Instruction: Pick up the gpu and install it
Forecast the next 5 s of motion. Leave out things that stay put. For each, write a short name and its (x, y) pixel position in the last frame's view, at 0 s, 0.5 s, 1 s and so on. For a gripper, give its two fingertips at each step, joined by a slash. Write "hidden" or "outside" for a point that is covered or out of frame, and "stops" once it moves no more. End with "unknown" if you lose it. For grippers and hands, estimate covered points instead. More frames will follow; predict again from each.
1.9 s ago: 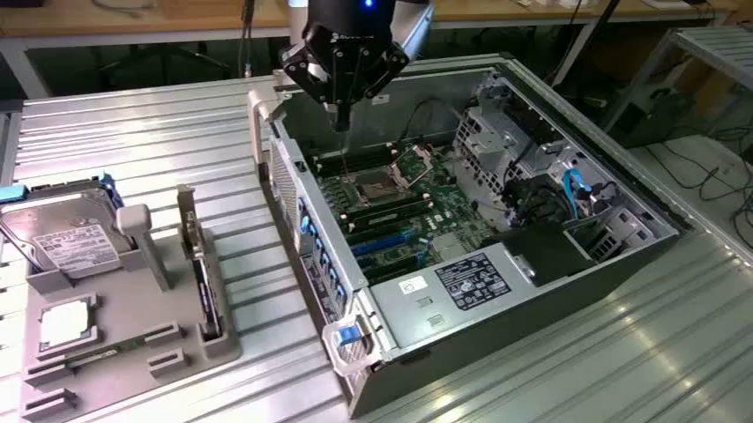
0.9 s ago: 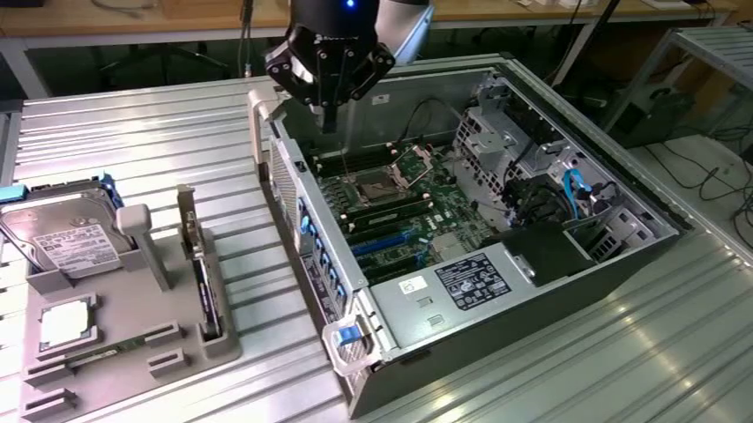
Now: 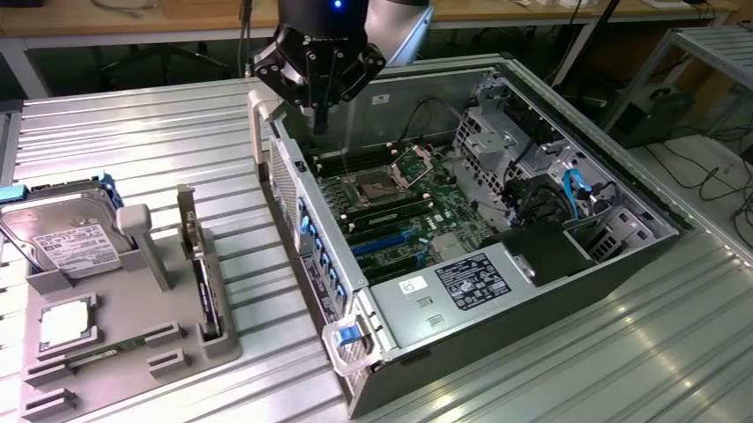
gripper: (319, 130)/(318, 130) (313, 131)/(313, 131) (308, 132)/(308, 132) (303, 133)/(303, 133) (299, 134)/(299, 134) (295, 134)/(294, 135) (289, 135)/(289, 135) (281, 137)/(280, 137) (276, 138)/(275, 138) (269, 139)/(269, 139) (264, 140)/(264, 140)

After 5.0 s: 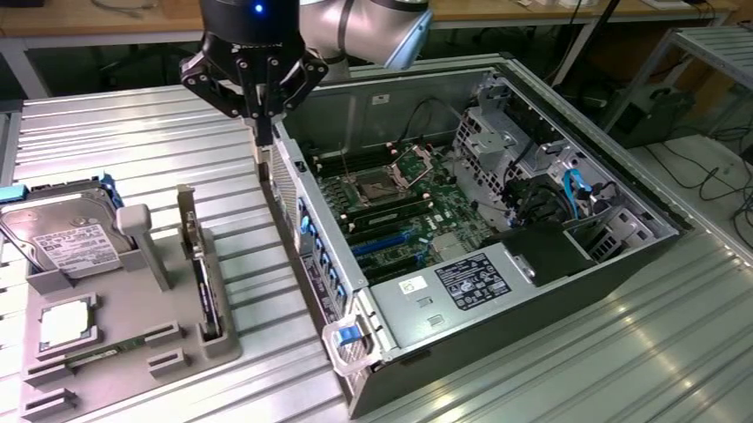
gripper: (264, 140)/(264, 140) (260, 141)/(259, 141) (255, 142)/(254, 143) (248, 144)/(247, 144) (240, 146)/(239, 146) (232, 147)/(232, 148) (226, 149)/(226, 149) (221, 151)/(220, 151) (217, 155)/(217, 155) (212, 162)/(211, 163) (206, 169)/(205, 169)

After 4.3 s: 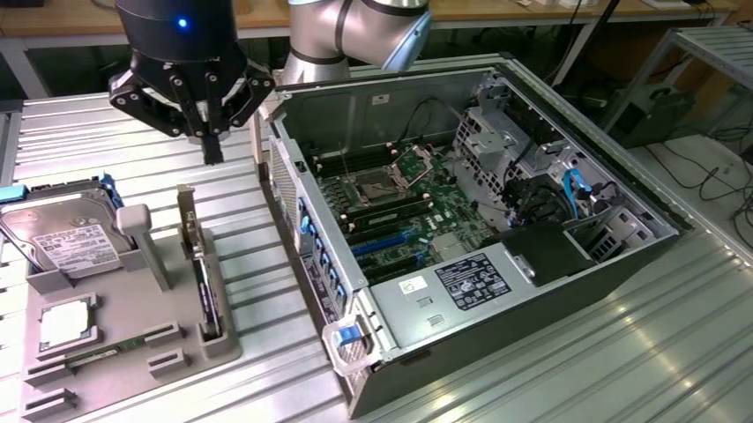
gripper: (214, 160)/(213, 160) (208, 167)/(207, 167) (203, 172)/(202, 172) (199, 177)/(199, 177) (196, 182)/(195, 183) (192, 187)/(192, 187) (186, 192)/(186, 192) (174, 196)/(173, 196) stops

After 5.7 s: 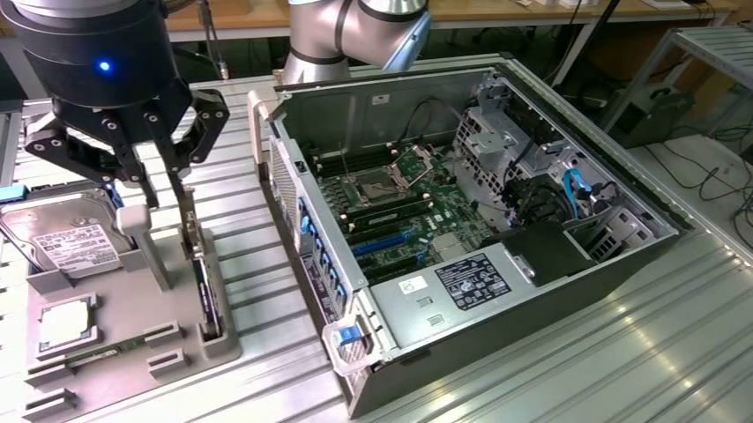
gripper: (176, 196)/(159, 200) (192, 190)/(140, 203) (195, 188)/(136, 203) (195, 189)/(136, 204) (196, 190)/(137, 206) (196, 192)/(137, 207) (196, 192)/(138, 208) stops

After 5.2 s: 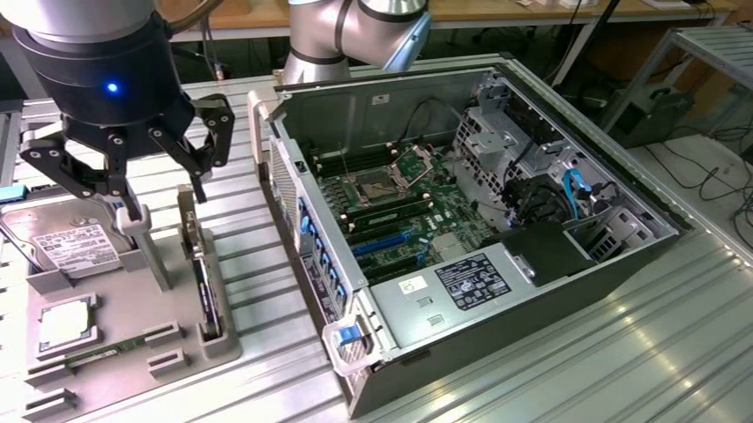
gripper: (198, 198)/(140, 214) (199, 201)/(142, 216) (199, 203)/(143, 218) (200, 207)/(144, 222) (201, 211)/(146, 226) (202, 215)/(148, 231) (204, 220)/(150, 235) (205, 225)/(152, 240) (206, 228)/(153, 243) stops

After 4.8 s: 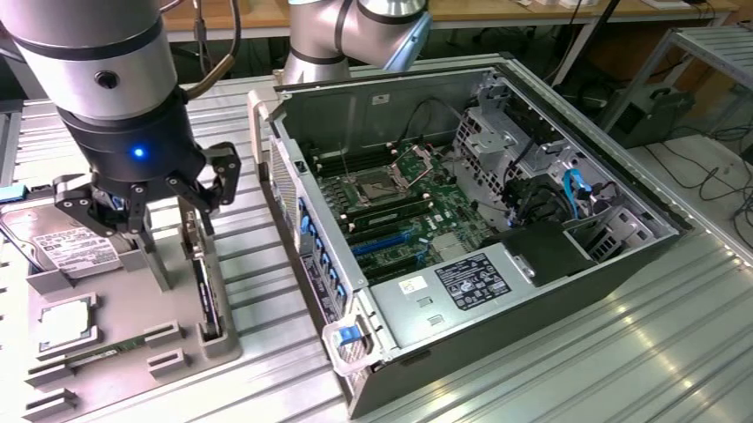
gripper: (207, 231)/(155, 246) (207, 233)/(156, 248) (208, 235)/(157, 251) (209, 240)/(158, 256) (210, 242)/(159, 258) (210, 243)/(160, 259) (211, 246)/(161, 261) (212, 250)/(162, 266) (212, 252)/(162, 268) stops

